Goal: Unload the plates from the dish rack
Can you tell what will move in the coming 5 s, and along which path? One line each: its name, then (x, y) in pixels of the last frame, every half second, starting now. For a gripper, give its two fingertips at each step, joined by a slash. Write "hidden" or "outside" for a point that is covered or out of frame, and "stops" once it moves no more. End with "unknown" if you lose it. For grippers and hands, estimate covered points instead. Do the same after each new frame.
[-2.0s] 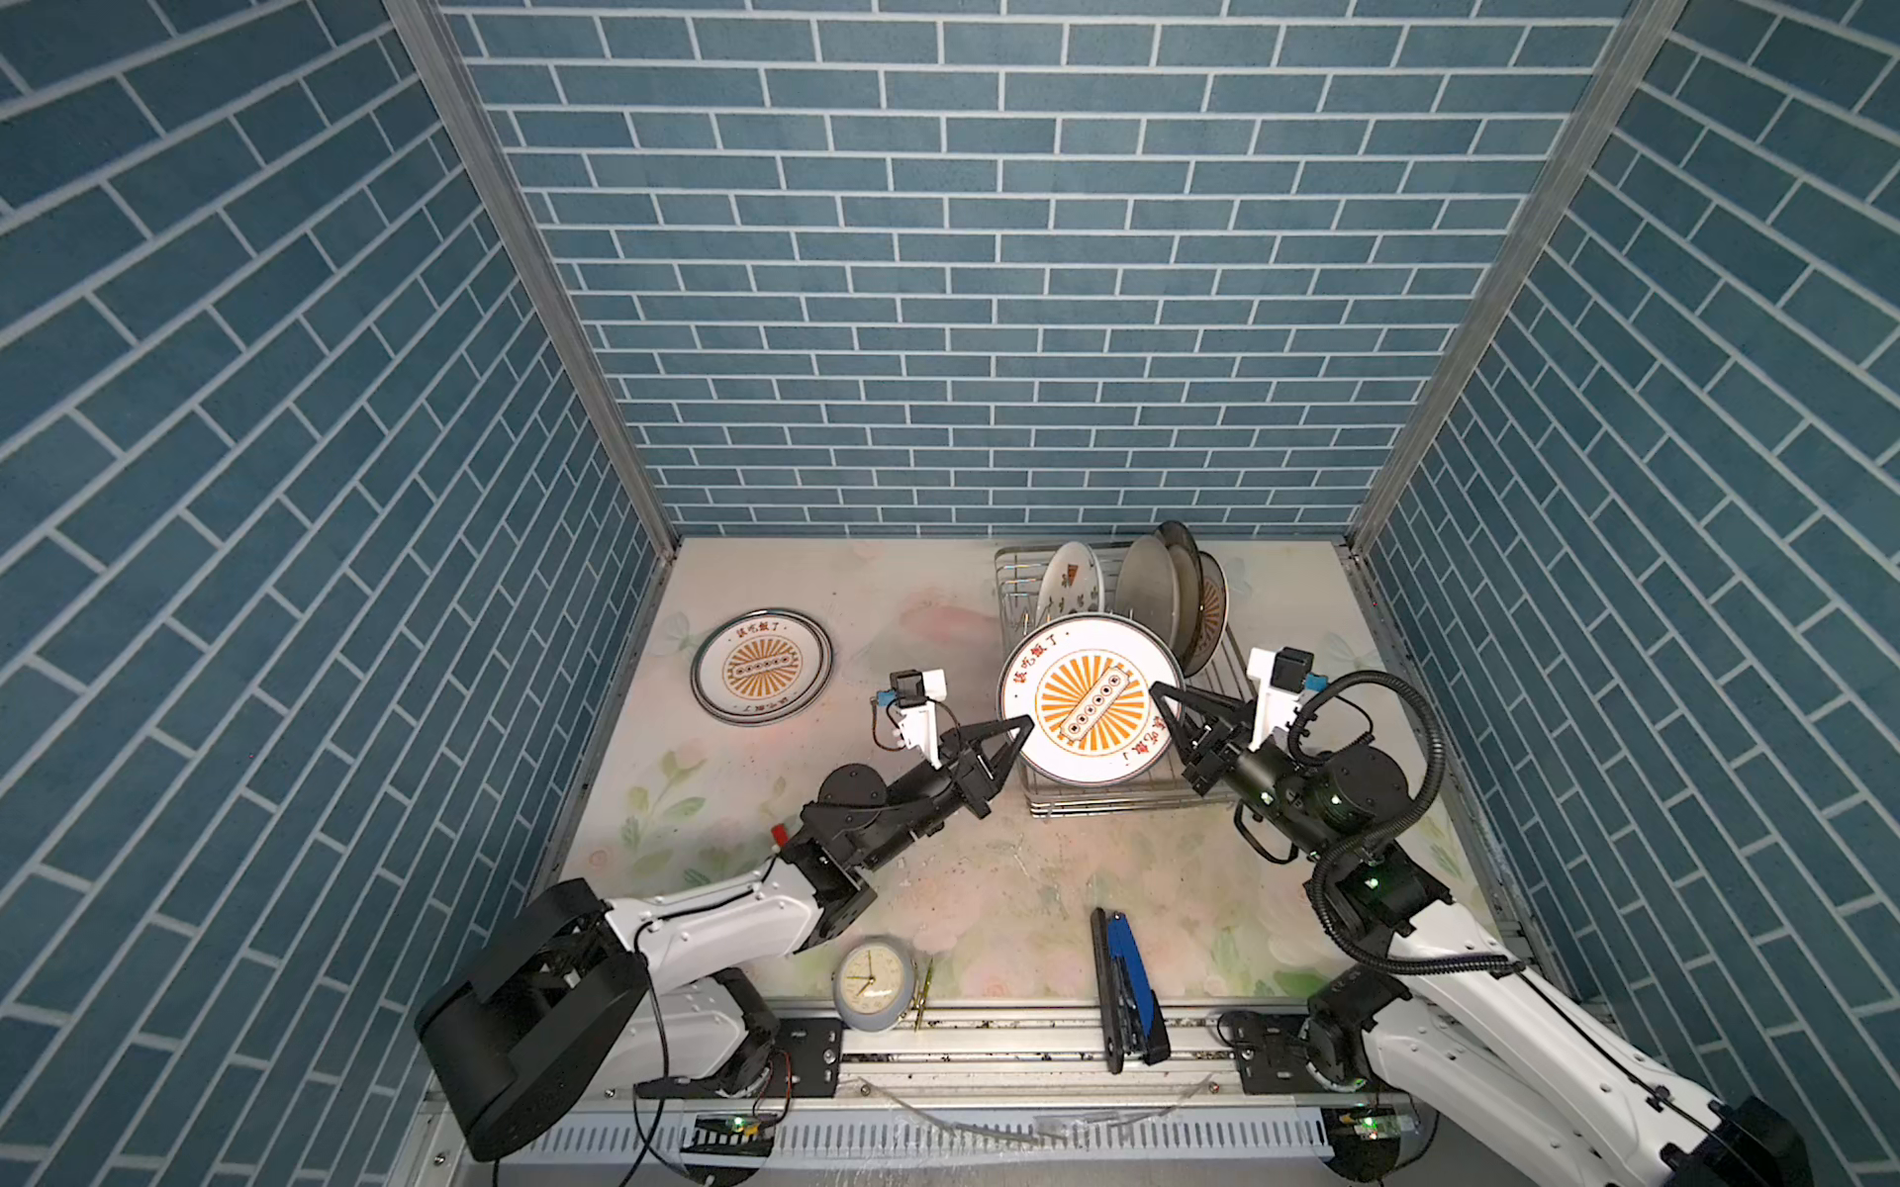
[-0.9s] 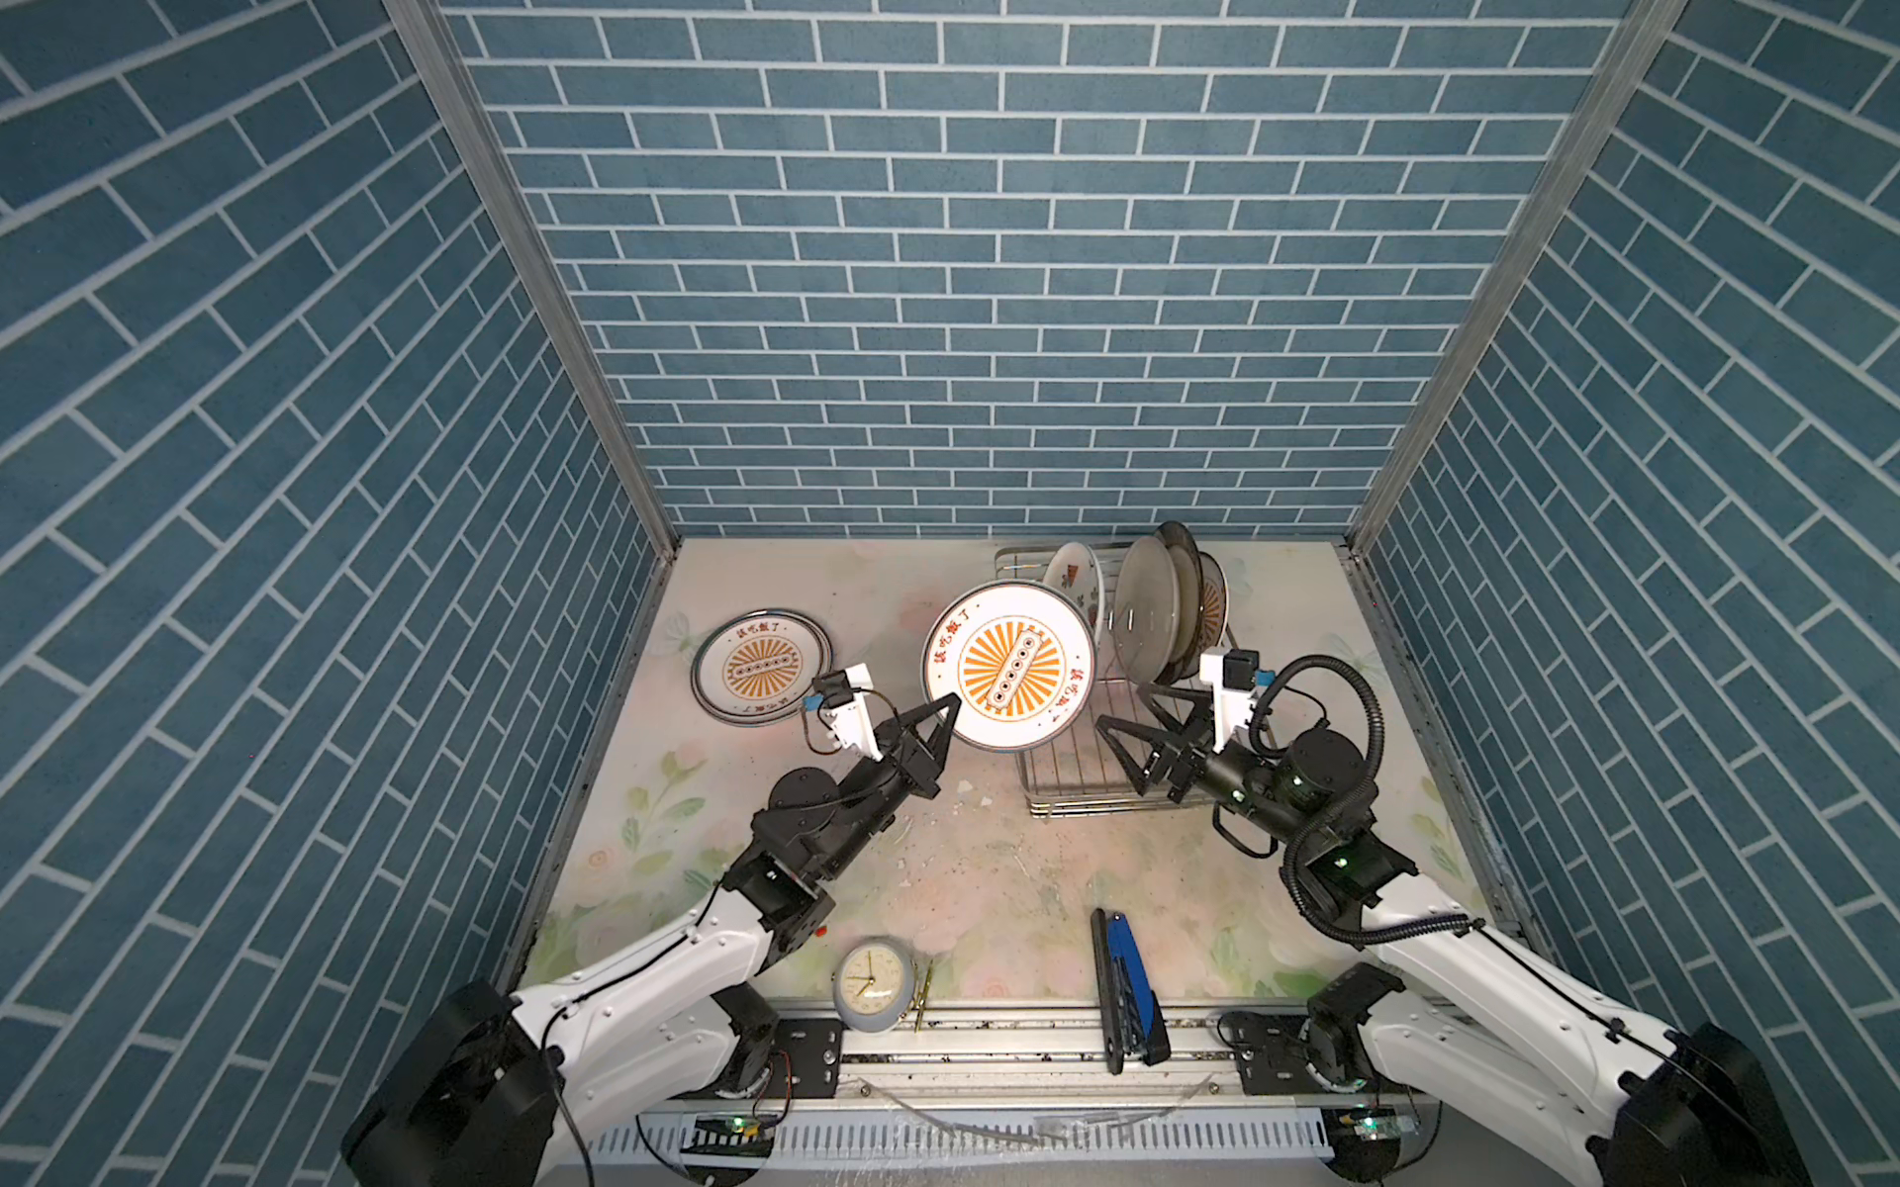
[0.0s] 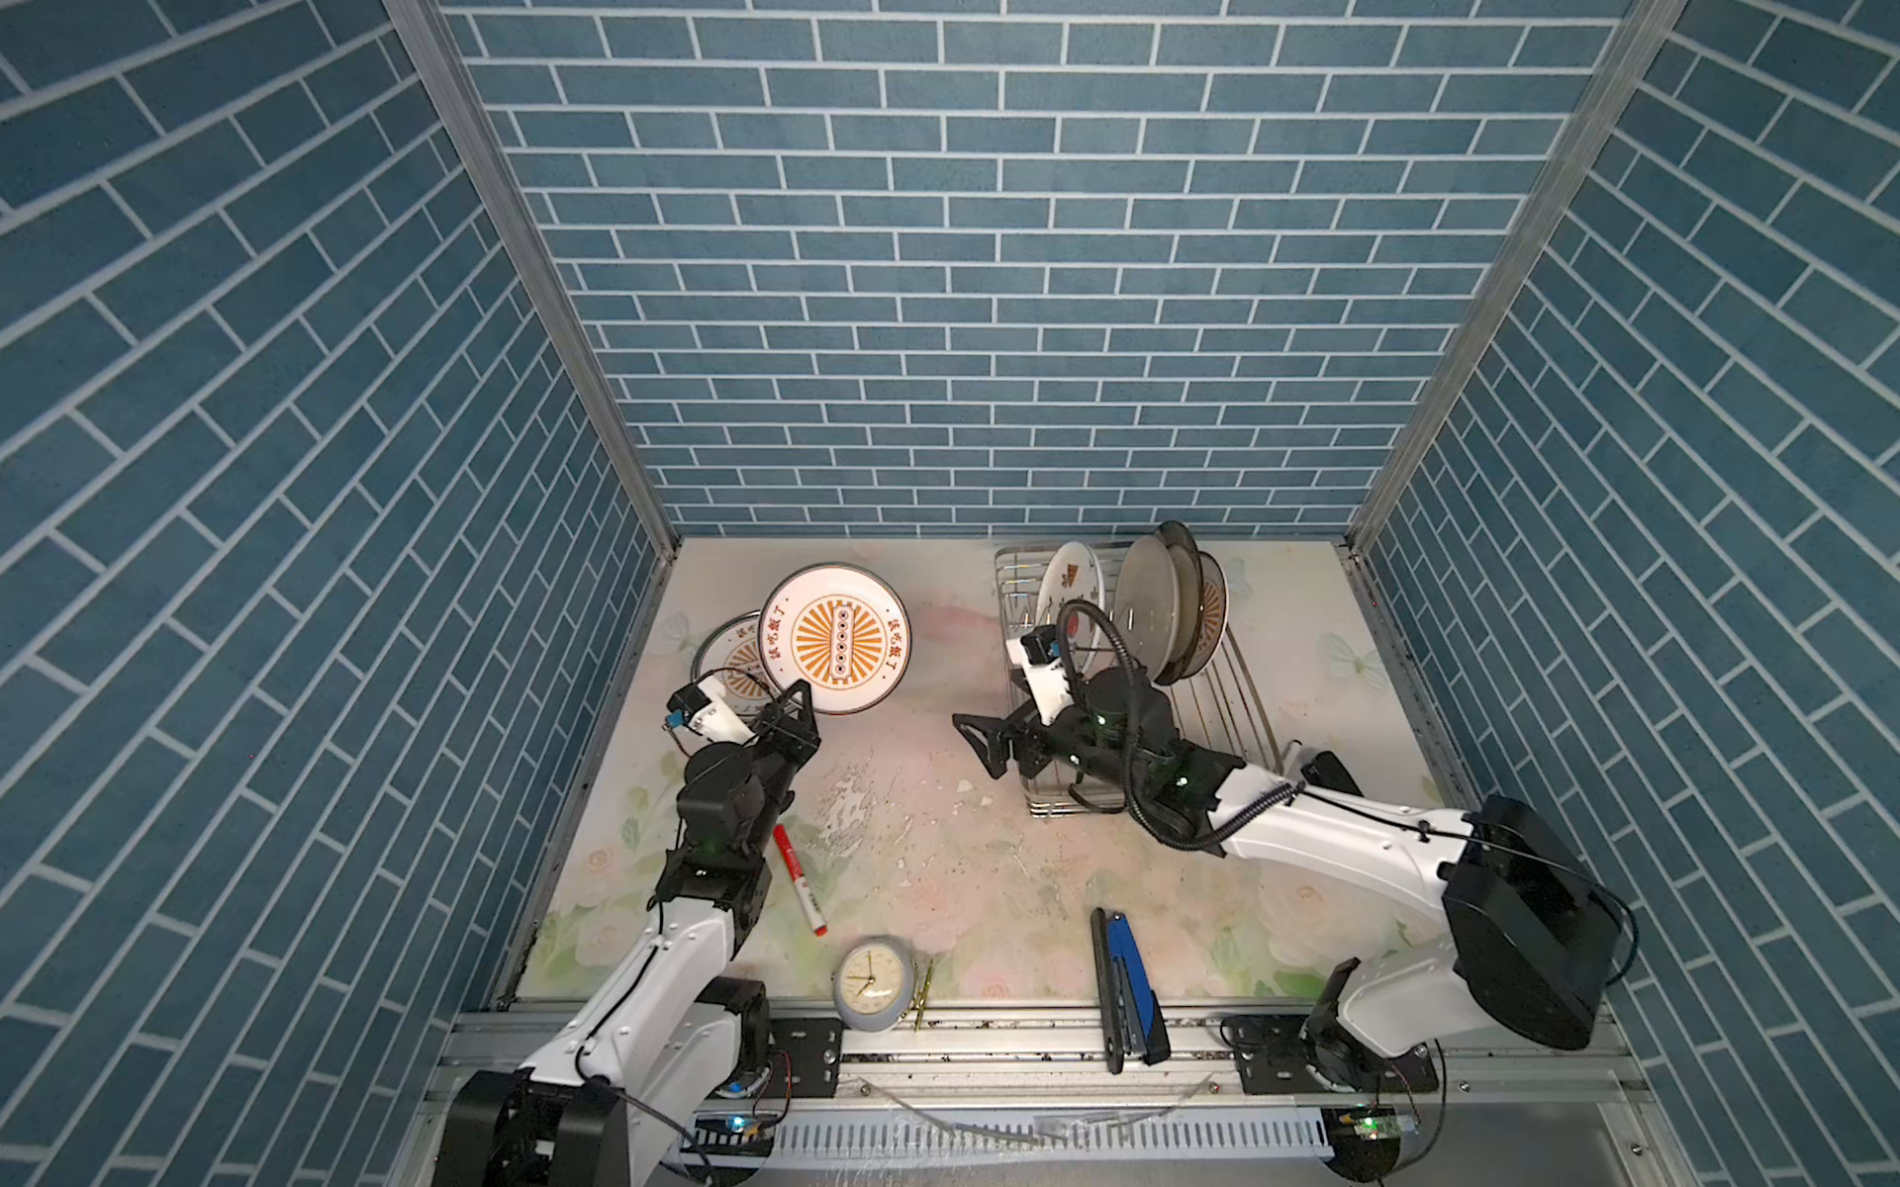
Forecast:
white plate with orange sunburst: (834, 638) (783, 661) (752, 667) (750, 669) (754, 672) stops
robot's left gripper: (804, 686)/(806, 683) (761, 706)/(762, 702) (736, 712)/(737, 708) (735, 713)/(735, 708) (740, 716)/(740, 712) (741, 713)/(741, 706) (738, 719)/(741, 699) (731, 719)/(735, 693) stops
robot's right gripper: (954, 720)/(1010, 677) (895, 720)/(949, 673) (865, 714)/(916, 668) (853, 717)/(902, 671) (849, 733)/(895, 685) stops

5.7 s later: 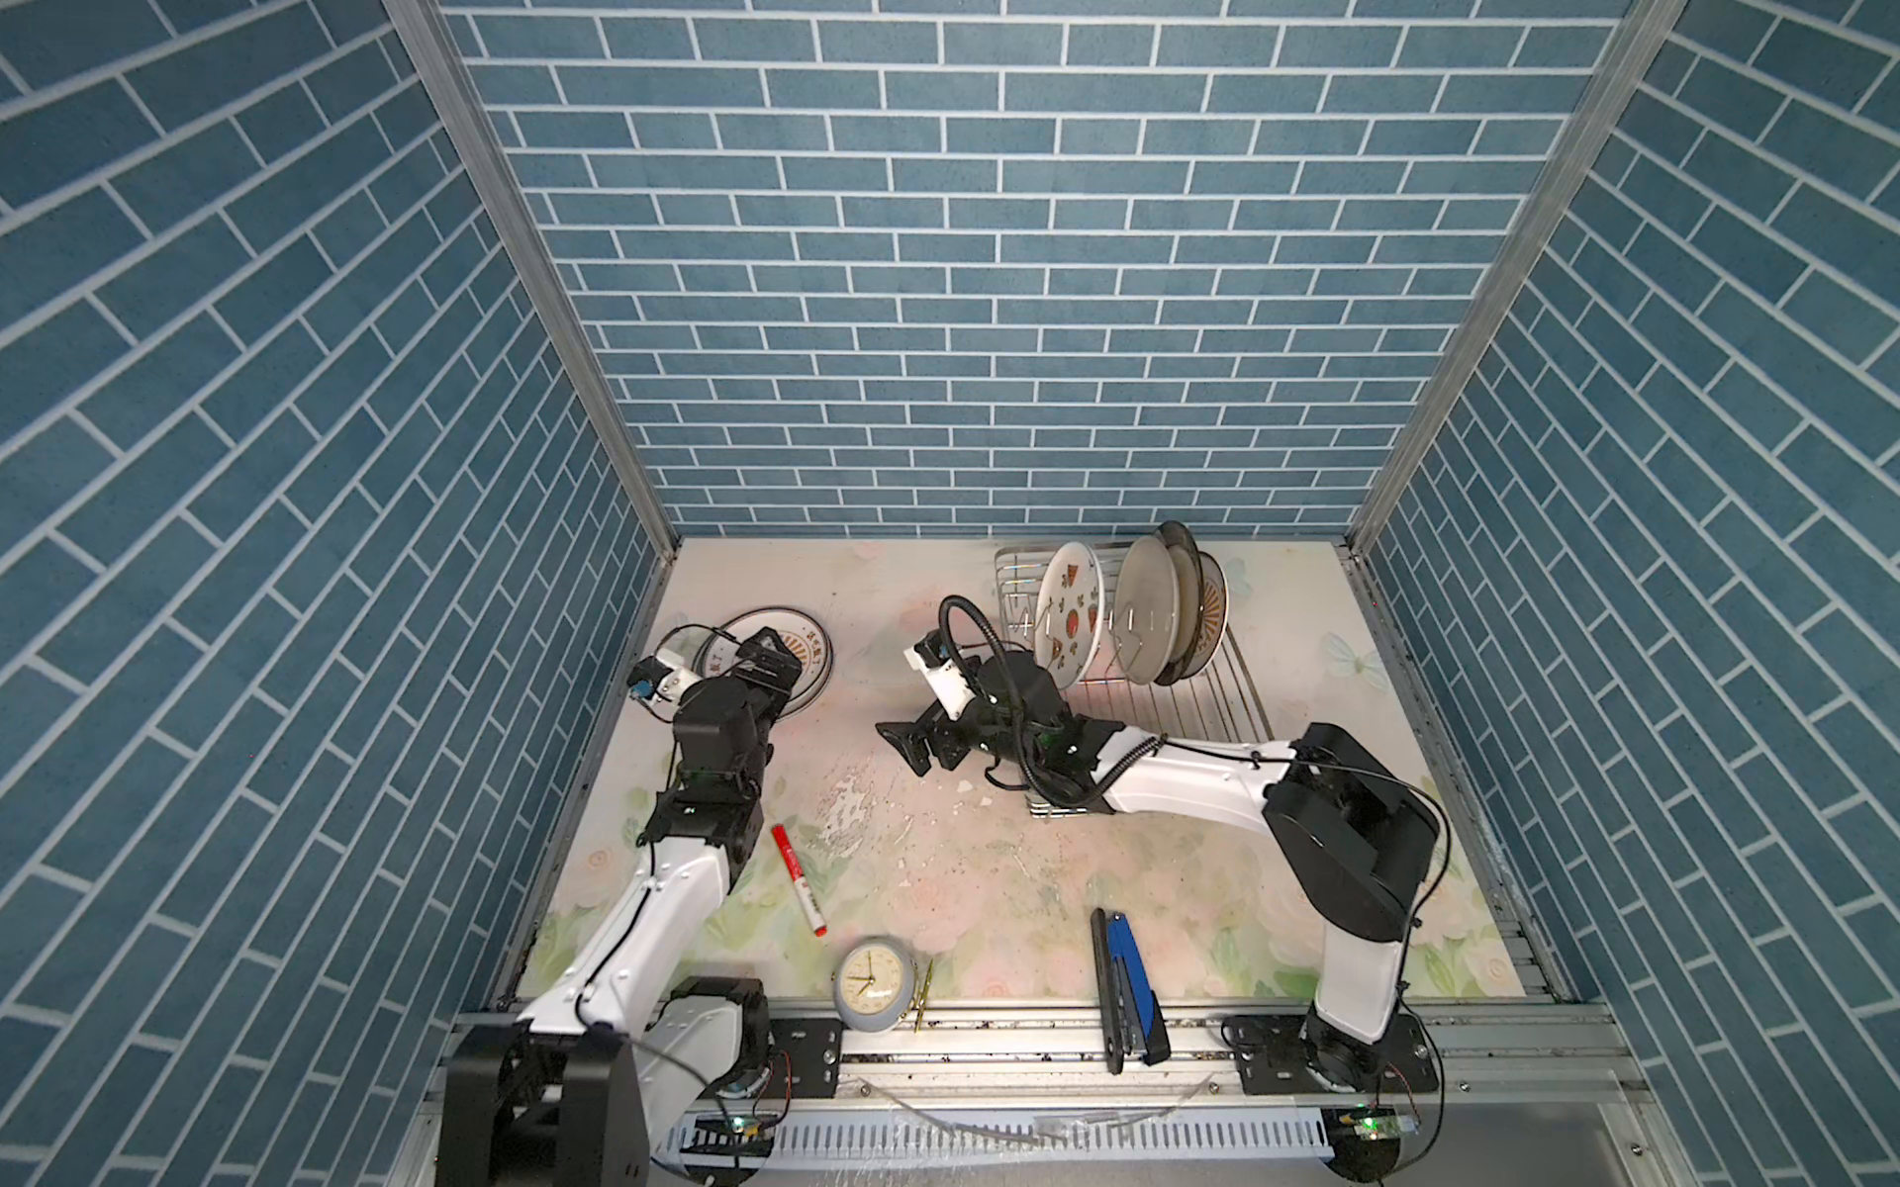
robot's left gripper: (737, 688)/(772, 631) (871, 667)/(930, 659) (964, 700)/(1029, 716) (1004, 700)/(1064, 723) (1025, 700)/(1082, 725) (1019, 698)/(1079, 720) (1006, 695)/(1069, 710) stops
robot's right gripper: (877, 728)/(927, 677) (950, 705)/(1013, 661) (1063, 675)/(1137, 646) (1166, 635)/(1245, 630) (1248, 593)/(1288, 604) (1225, 590)/(1244, 595) (1217, 598)/(1229, 600) (1227, 596)/(1234, 597) (1235, 614)/(1239, 615) (1240, 620)/(1245, 621) (1233, 605)/(1238, 605)

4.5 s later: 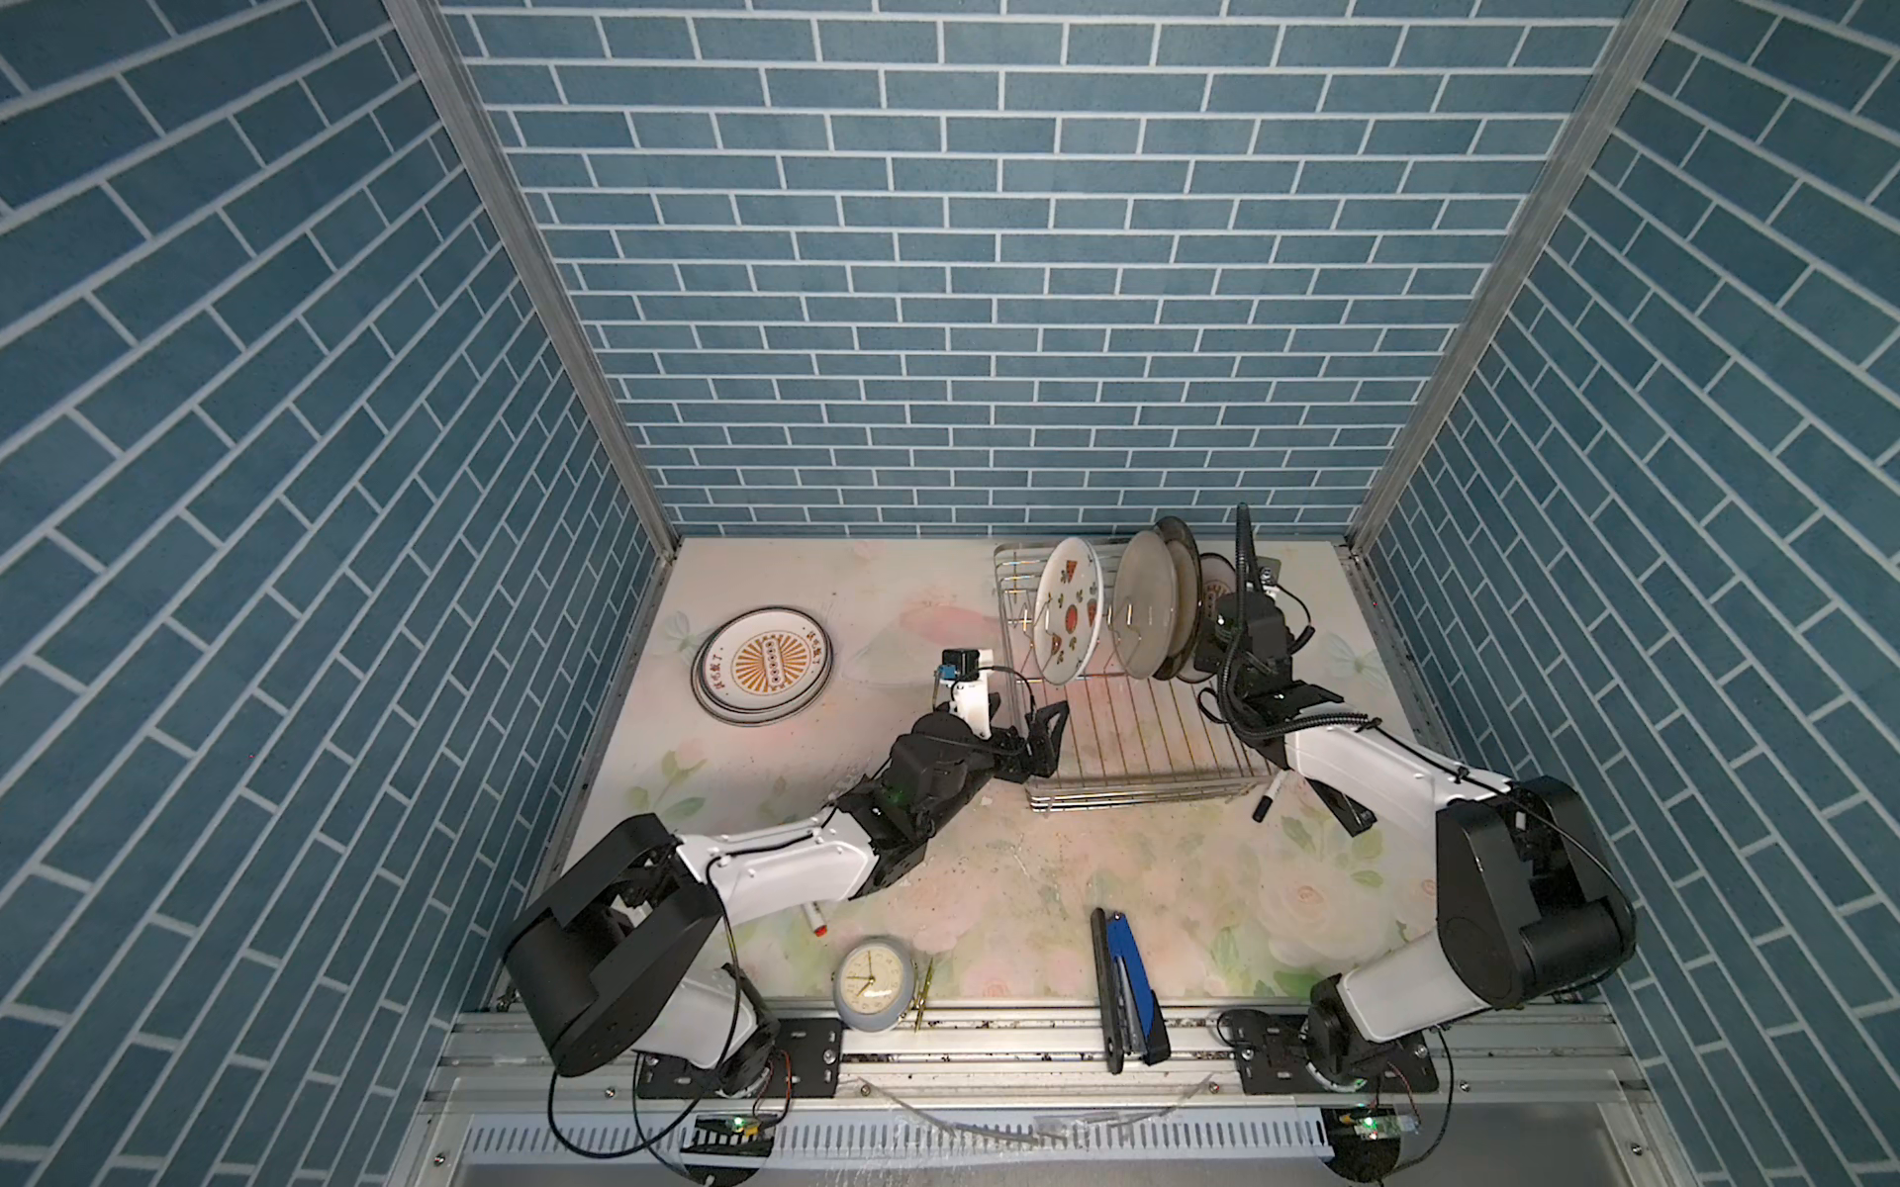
white plate with orange sunburst: (1208, 614) (1205, 605) (1201, 604) (1228, 597) (1249, 615) (1264, 642) (1233, 662) (1144, 675) (1084, 681) (1070, 689) (1062, 691)
robot's left gripper: (1002, 697)/(1067, 707) (1001, 698)/(1066, 707) (1001, 698)/(1066, 707) (1001, 698)/(1066, 706) (996, 700)/(1061, 708) (999, 700)/(1059, 710) (1006, 706)/(1059, 721) (1001, 706)/(1048, 727) (988, 710)/(1027, 734) (998, 723)/(1015, 733) (1006, 720)/(1015, 724)
robot's right gripper: (1240, 620)/(1245, 621) (1233, 605)/(1238, 605) (1235, 600)/(1241, 600) (1259, 595)/(1265, 596) (1288, 614)/(1294, 615) (1316, 657)/(1322, 658) (1292, 681)/(1298, 682) (1213, 684)/(1218, 683) (1156, 680)/(1158, 679) (1141, 685)/(1143, 684) (1132, 689)/(1135, 688)

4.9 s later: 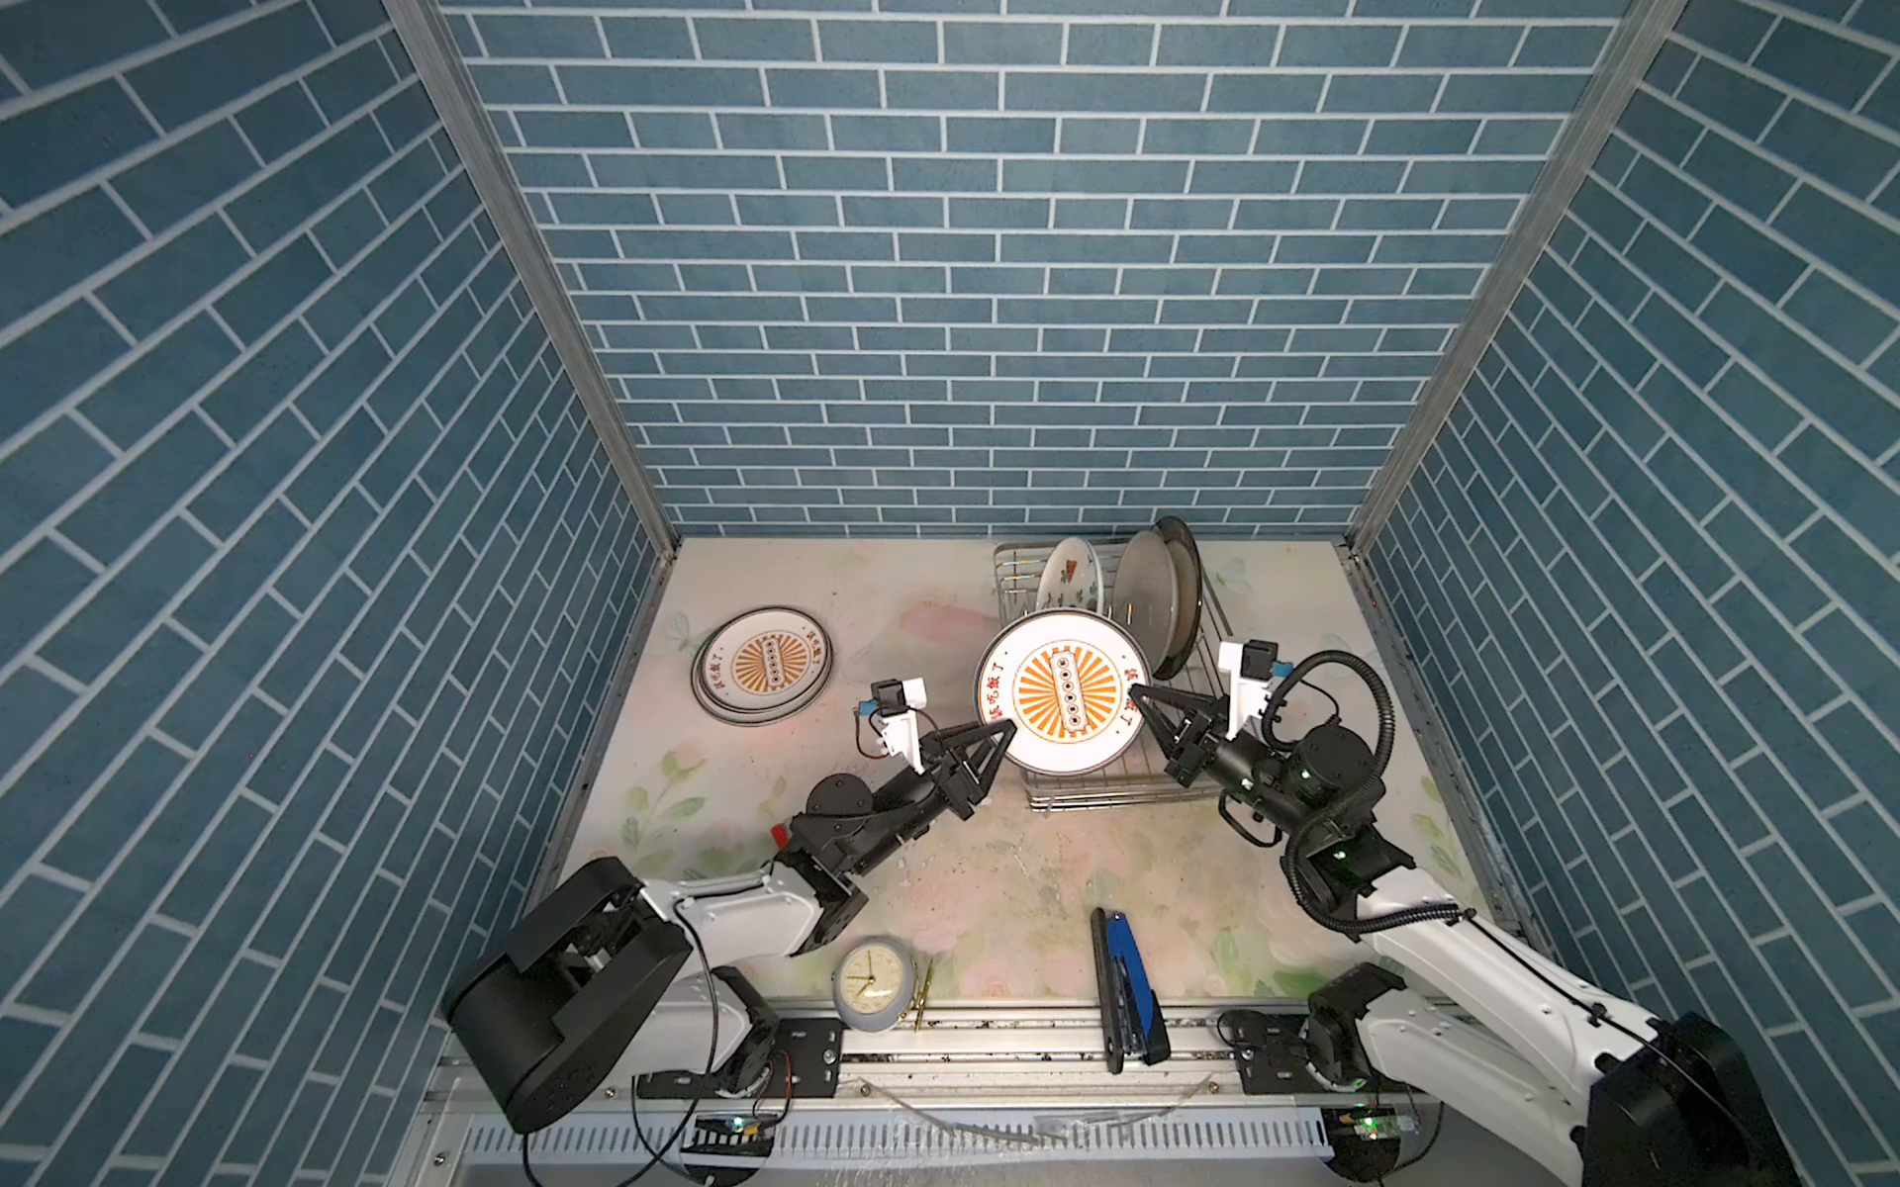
white plate with orange sunburst: (1063, 691) (1060, 690) (1058, 689) (992, 647) (889, 611) (810, 620) (767, 643) stops
robot's left gripper: (1003, 721)/(1013, 726) (1008, 720)/(1011, 721) (1008, 720)/(1011, 720) (958, 684)/(960, 683) (859, 652)/(862, 649) (782, 666)/(783, 662) (751, 683)/(752, 680) (748, 691)/(749, 687) (748, 703)/(750, 689) (742, 709)/(747, 683) (734, 714)/(741, 681)
robot's right gripper: (1134, 688)/(1136, 687) (1128, 687)/(1130, 685) (1100, 701)/(1123, 683) (1075, 689)/(1105, 672) (1010, 677)/(1048, 652) (907, 681)/(955, 643) (882, 691)/(930, 655) stops

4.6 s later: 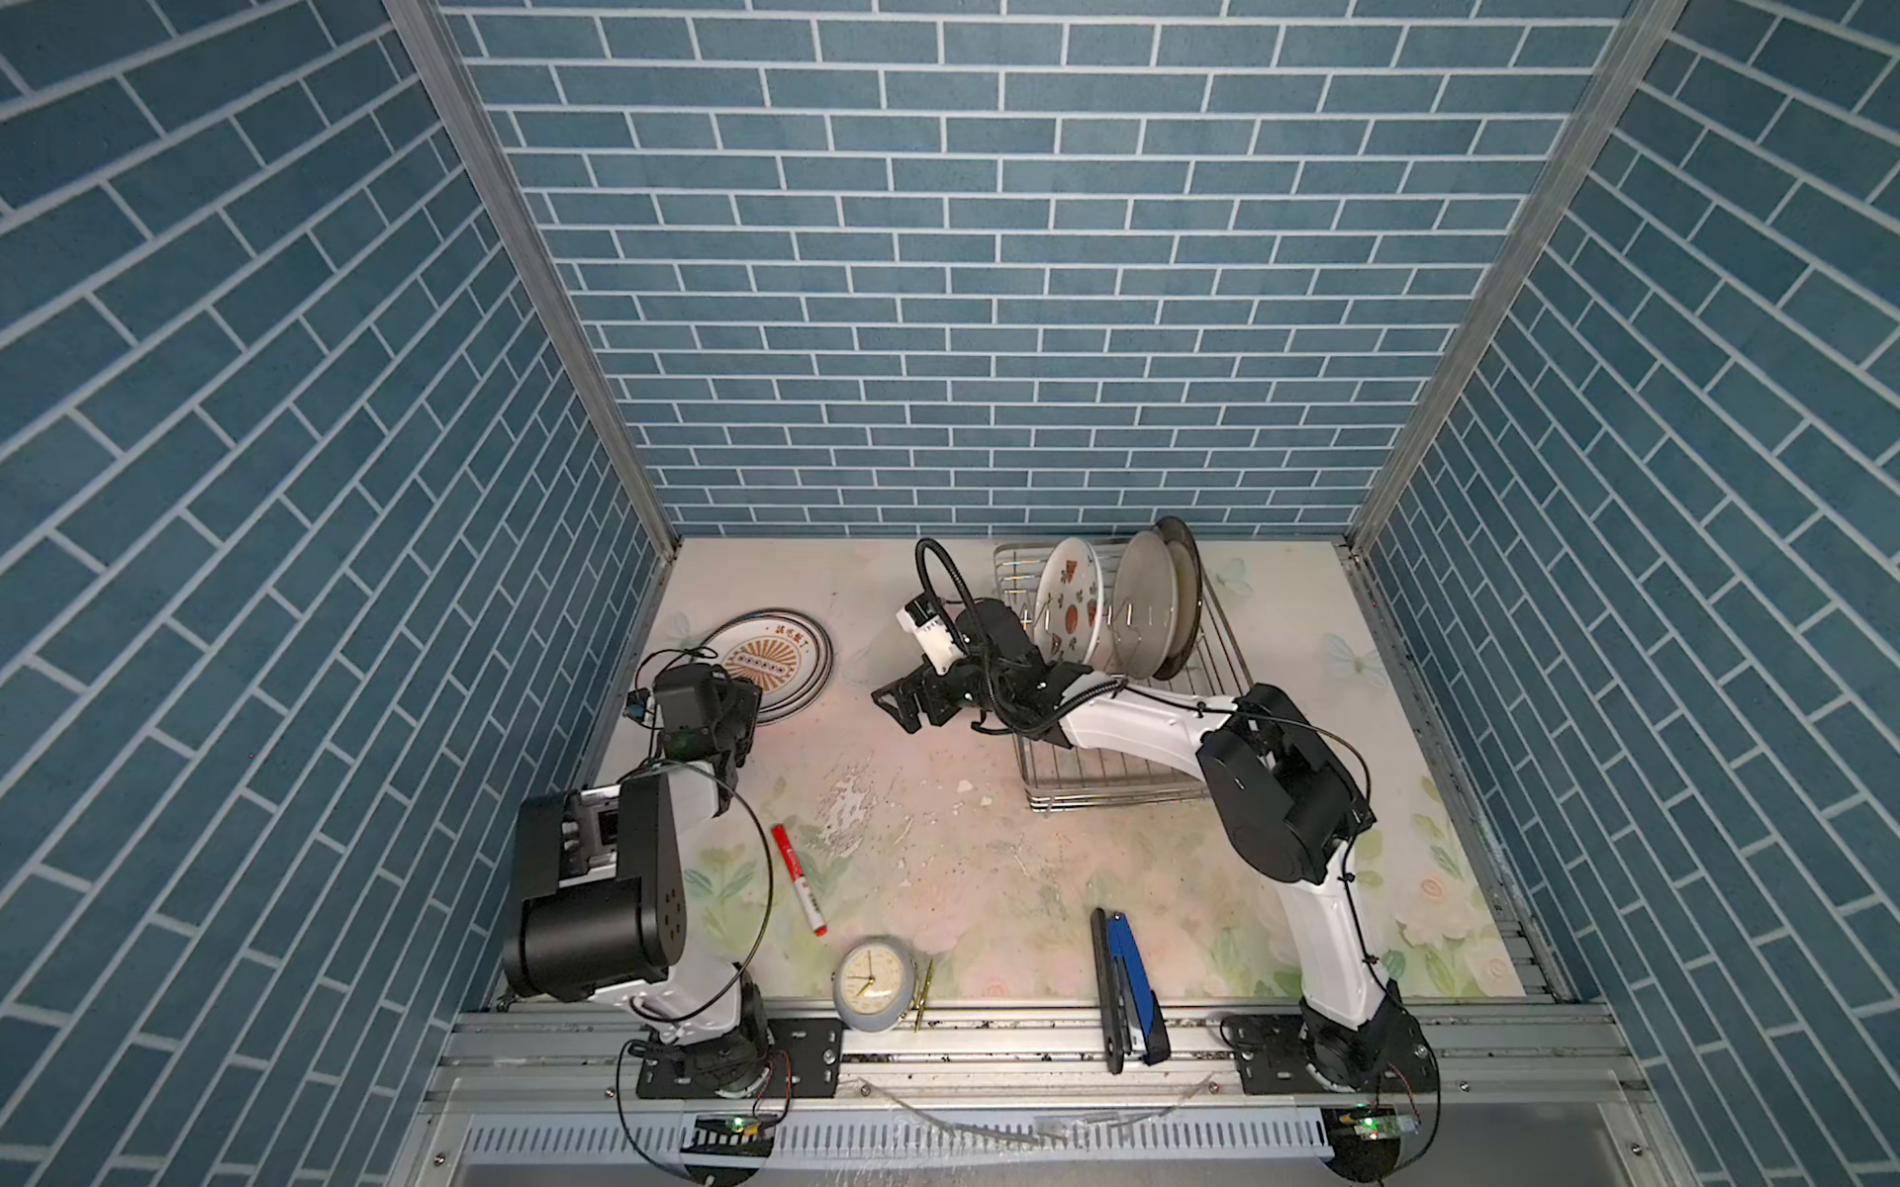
robot's left gripper: (740, 711)/(746, 680) (733, 710)/(741, 677) (750, 702)/(761, 669) (808, 671)/(854, 629) (940, 694)/(992, 697) (1015, 694)/(1070, 716) (1038, 694)/(1093, 716) stops
robot's right gripper: (872, 699)/(920, 662) (873, 698)/(921, 661) (880, 705)/(929, 669) (905, 677)/(966, 635) (1017, 632)/(1096, 606) (1164, 578)/(1249, 576) (1194, 567)/(1260, 572) (1201, 558)/(1233, 560) (1204, 555)/(1240, 558) (1185, 569)/(1212, 569) (1190, 569)/(1201, 569)

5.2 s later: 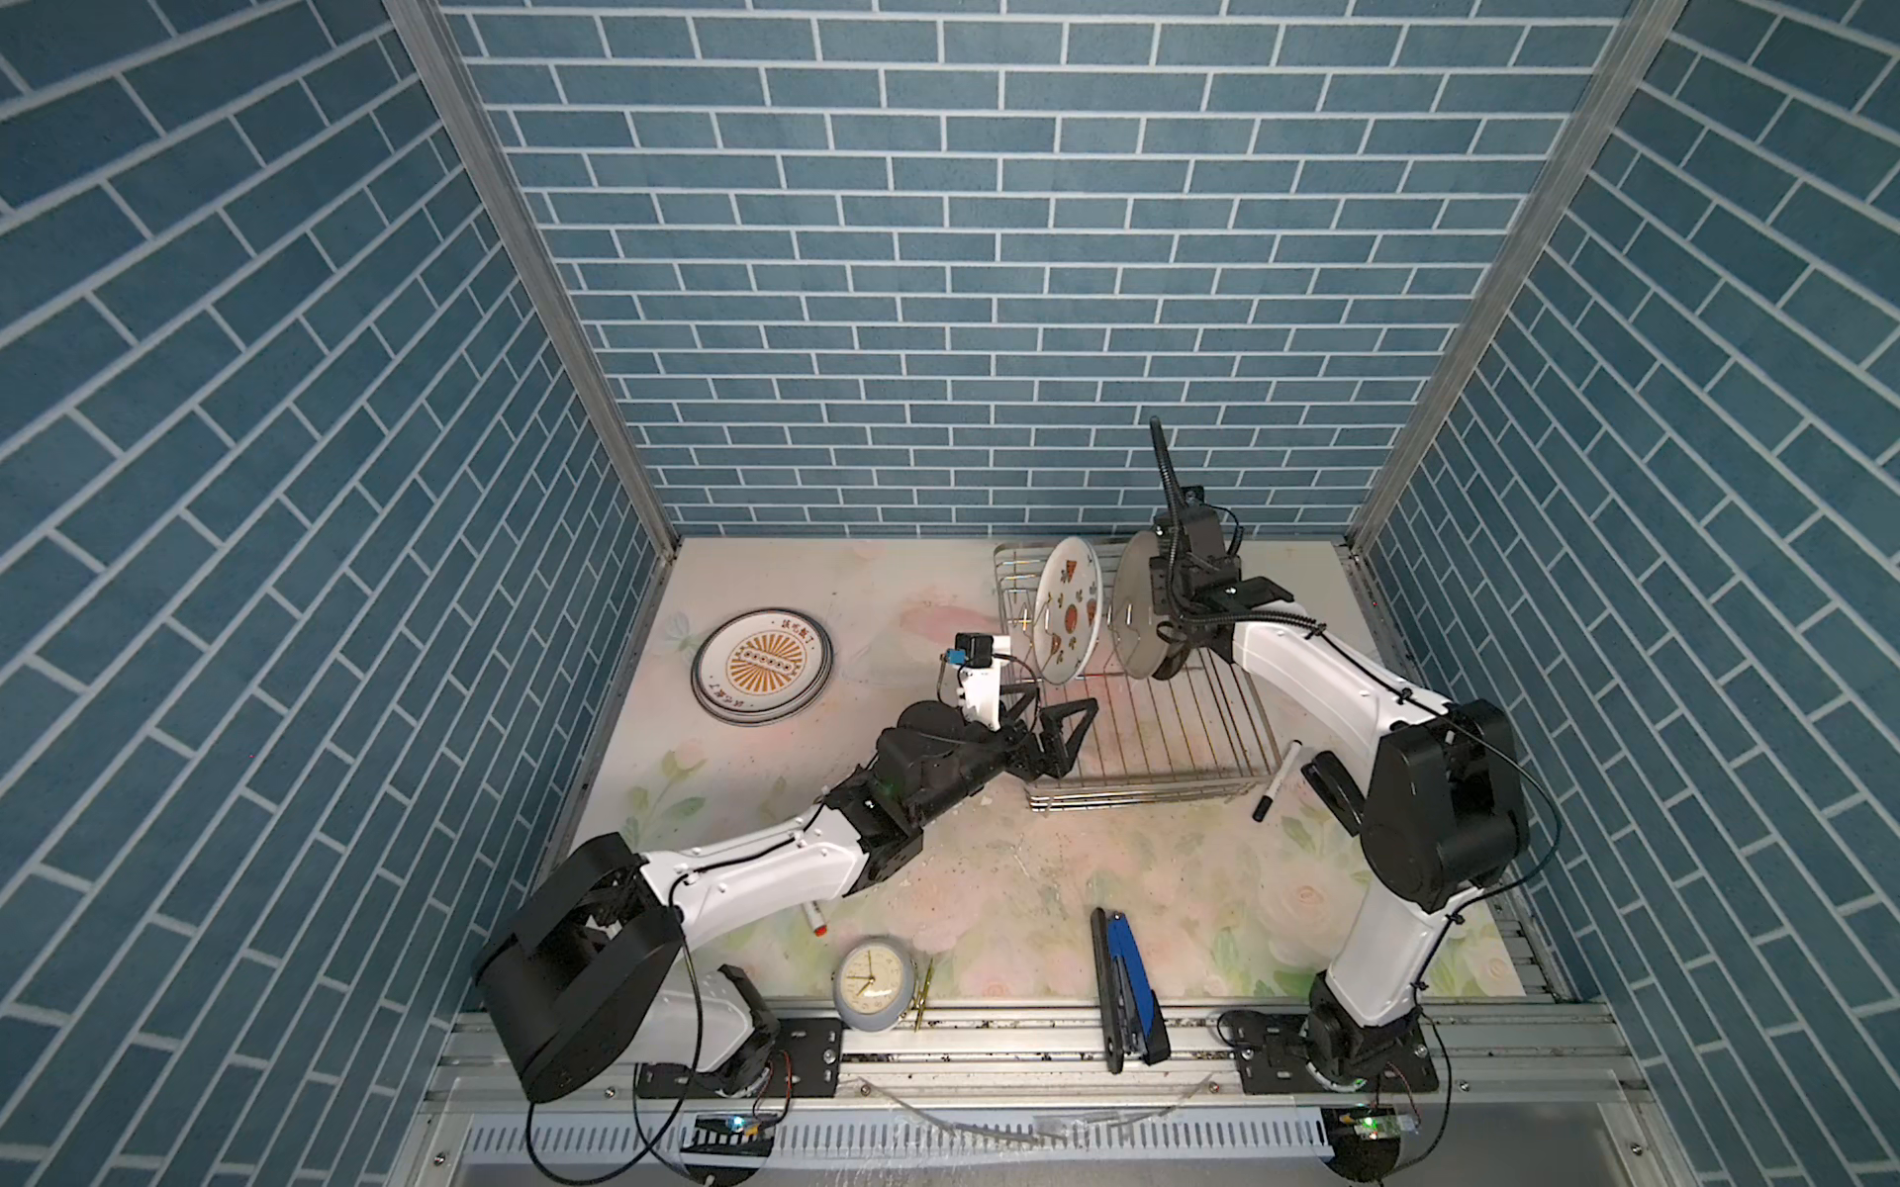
cream plate with dark striped rim: (1173, 596) (1173, 596) (1179, 593) (1202, 588) (1229, 608) (1219, 657) (1175, 705) (1129, 717) (1107, 713) (1092, 715) (1081, 706)
robot's left gripper: (1038, 688)/(1096, 705) (1032, 688)/(1091, 704) (1023, 692)/(1083, 707) (1016, 688)/(1077, 701) (1013, 693)/(1073, 710) (1011, 705)/(1068, 729) (1017, 705)/(1070, 732) (1000, 708)/(1045, 727) (1015, 716)/(1032, 726) stops
robot's right gripper: (1191, 570)/(1201, 569) (1186, 572)/(1194, 571) (1192, 566)/(1200, 564) (1232, 560)/(1241, 559) (1271, 585)/(1281, 585) (1288, 649)/(1298, 649) (1231, 698)/(1240, 696) (1177, 709)/(1183, 707) (1161, 691)/(1164, 690) (1162, 689)/(1166, 689) (1143, 681)/(1147, 680)

